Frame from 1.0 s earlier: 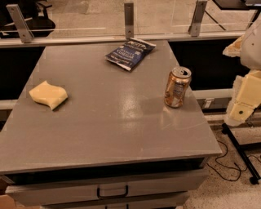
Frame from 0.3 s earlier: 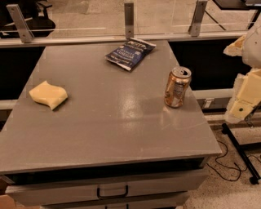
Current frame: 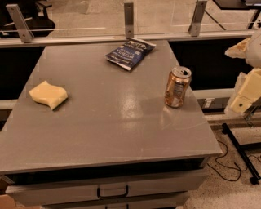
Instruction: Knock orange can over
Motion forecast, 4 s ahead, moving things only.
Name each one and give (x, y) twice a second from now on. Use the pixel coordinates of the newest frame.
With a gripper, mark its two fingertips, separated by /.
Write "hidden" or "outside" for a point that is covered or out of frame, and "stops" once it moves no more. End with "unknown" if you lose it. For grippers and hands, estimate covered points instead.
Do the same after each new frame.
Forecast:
orange soda can: (178, 87) (178, 87) (178, 87) (173, 88) (158, 89) (132, 102) (122, 105) (120, 103) (122, 106)
robot gripper: (226, 53)/(228, 113) (209, 62)/(212, 114) (190, 68)/(193, 114) (167, 66)/(172, 113) (142, 61)/(150, 110) (130, 57)/(139, 107) (137, 51)/(145, 102) (153, 45)/(159, 95) (190, 24)/(186, 76)

